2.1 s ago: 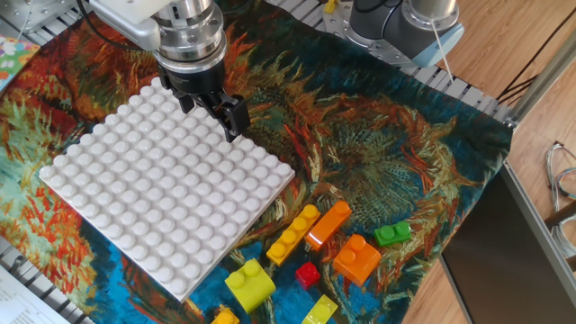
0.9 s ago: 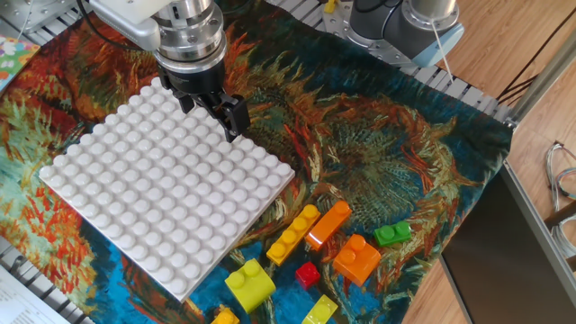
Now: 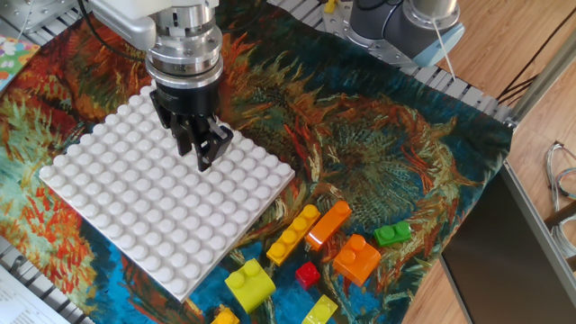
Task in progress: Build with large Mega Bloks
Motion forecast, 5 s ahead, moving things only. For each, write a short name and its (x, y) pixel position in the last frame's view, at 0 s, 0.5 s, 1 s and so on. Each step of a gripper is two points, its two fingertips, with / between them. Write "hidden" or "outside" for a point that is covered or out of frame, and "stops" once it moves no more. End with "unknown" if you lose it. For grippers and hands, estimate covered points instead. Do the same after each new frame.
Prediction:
gripper: (207, 165)/(188, 150) (213, 164)/(194, 150) (232, 161)/(210, 148) (227, 153)/(204, 140) (235, 161)/(211, 148) (260, 178)/(236, 165) (276, 194)/(251, 180) (288, 219)/(261, 203) (288, 249)/(261, 233) (291, 269)/(258, 244) (290, 294)/(259, 268)

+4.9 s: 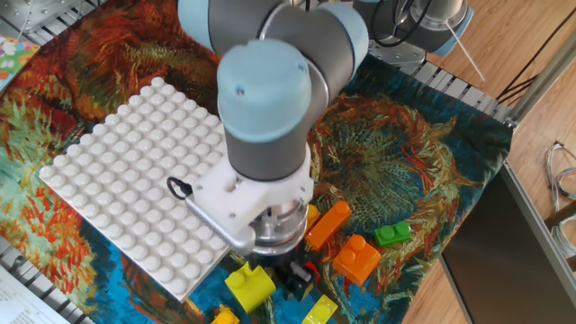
gripper: (292, 291)/(261, 265) (286, 297)/(256, 271) (289, 298)/(260, 272) (306, 295)/(278, 267) (314, 285)/(285, 258) (314, 274)/(287, 247) (323, 273)/(296, 246) (328, 276)/(301, 249) (322, 280)/(295, 254) (320, 288)/(293, 262) (315, 284)/(291, 259)

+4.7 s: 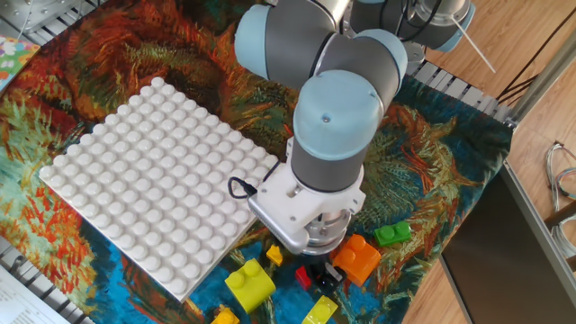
small red block: (307, 275) (307, 275) (307, 275) (307, 275) (307, 276) (308, 276) (309, 274) (312, 266) (304, 254) (296, 242) (284, 231)
gripper: (318, 288)/(292, 263) (314, 281)/(291, 255) (316, 280)/(294, 254) (319, 281)/(299, 255) (321, 284)/(305, 262) (312, 273)/(311, 272) (314, 271)/(313, 270) (319, 260)/(319, 260) (318, 257)/(317, 257) (305, 239)/(304, 239) (295, 228)/(294, 228)

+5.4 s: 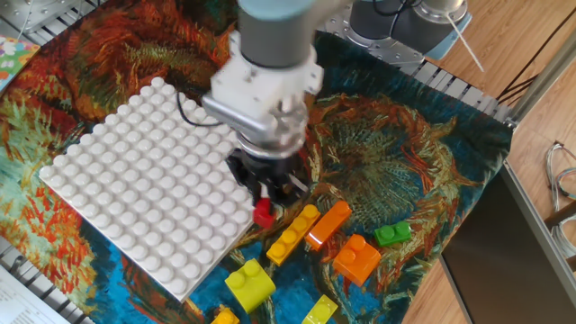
small red block: (264, 213) (244, 197) (229, 179) (232, 173) (246, 174) (259, 171) (271, 166) stops
gripper: (269, 206)/(268, 206) (248, 191)/(247, 191) (230, 169)/(229, 169) (239, 167)/(238, 166) (252, 168)/(251, 168) (270, 164)/(270, 164) (272, 158)/(272, 157) (273, 156)/(272, 156) (274, 156)/(273, 156) (274, 157)/(274, 156) (269, 152)/(269, 151)

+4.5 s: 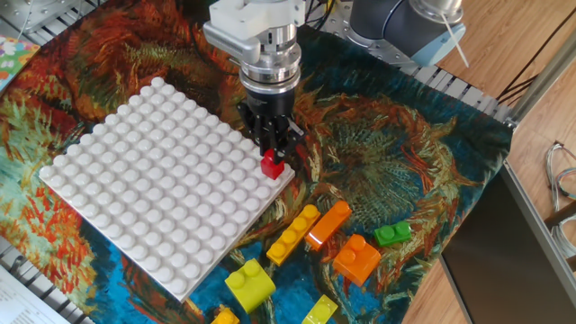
small red block: (273, 165) (273, 163) (273, 161) (276, 160) (281, 160) stops
gripper: (274, 157)/(273, 156) (270, 152)/(269, 152) (273, 152)/(272, 152) (280, 153)/(280, 153) (284, 153)/(284, 153) stops

